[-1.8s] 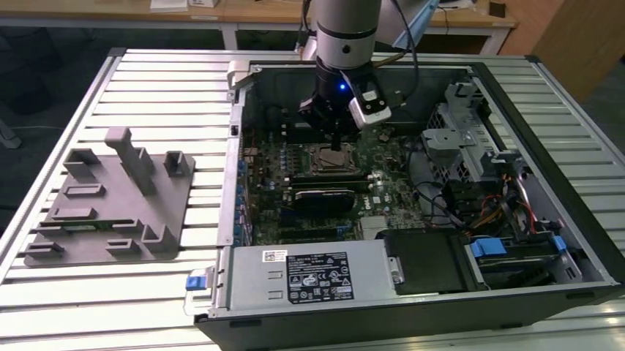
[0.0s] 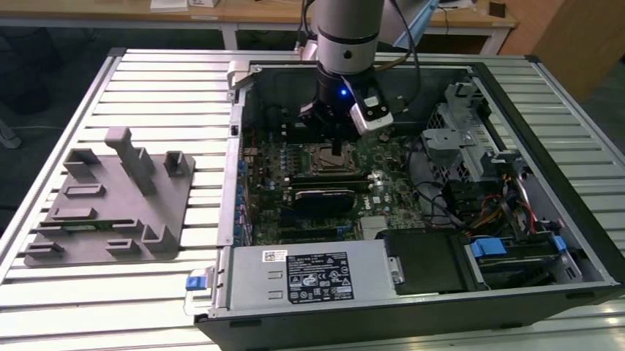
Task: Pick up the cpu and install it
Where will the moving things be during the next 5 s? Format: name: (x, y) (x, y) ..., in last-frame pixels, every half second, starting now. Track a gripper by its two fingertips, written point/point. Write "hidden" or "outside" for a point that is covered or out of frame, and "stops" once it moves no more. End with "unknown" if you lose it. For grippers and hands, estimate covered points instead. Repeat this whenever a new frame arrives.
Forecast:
gripper: (336, 155)/(336, 155) (336, 156)/(336, 156) (336, 156)/(336, 156) (335, 159)/(335, 159) (335, 161)/(335, 161) (335, 162)/(335, 162) (335, 165)/(334, 165) (335, 168)/(334, 168) (334, 169)/(333, 169) stops

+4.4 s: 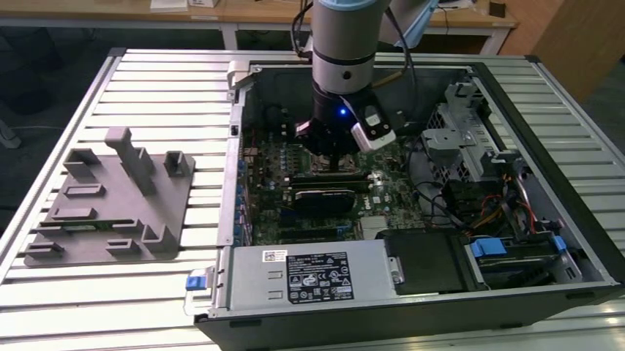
thin metal CPU socket lever: (344, 163) (343, 164) (341, 164) (340, 165) (339, 166) (337, 167) (336, 167) stops
gripper: (333, 170)/(332, 170) (331, 172)/(331, 172) (328, 173)/(328, 173) (326, 174)/(326, 174) (324, 175)/(324, 175) (320, 175)/(320, 175) (317, 176)/(317, 176) (314, 176)/(314, 176) (312, 176)/(311, 176) stops

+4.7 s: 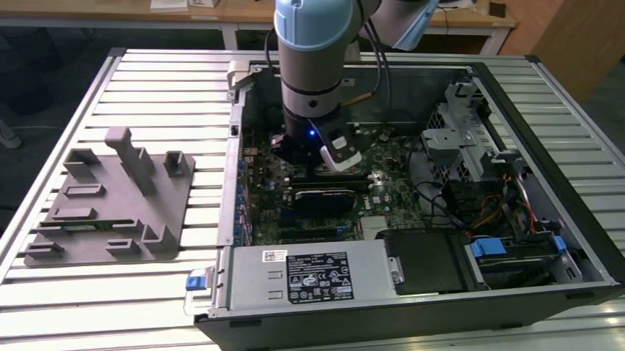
gripper: (310, 175)/(310, 175) (309, 174)/(308, 174) (307, 175)/(307, 175) (306, 175)/(306, 175) (306, 175)/(305, 176) (306, 176)/(305, 176) (306, 173)/(305, 173) (306, 169)/(306, 169) (306, 163)/(306, 163) (313, 162)/(312, 162) (323, 162)/(323, 162)

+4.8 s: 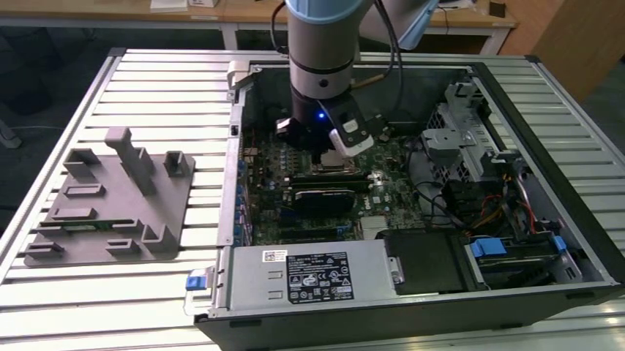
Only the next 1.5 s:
gripper: (319, 162)/(318, 162) (329, 162)/(329, 162) (335, 159)/(334, 159) (336, 156)/(335, 156)

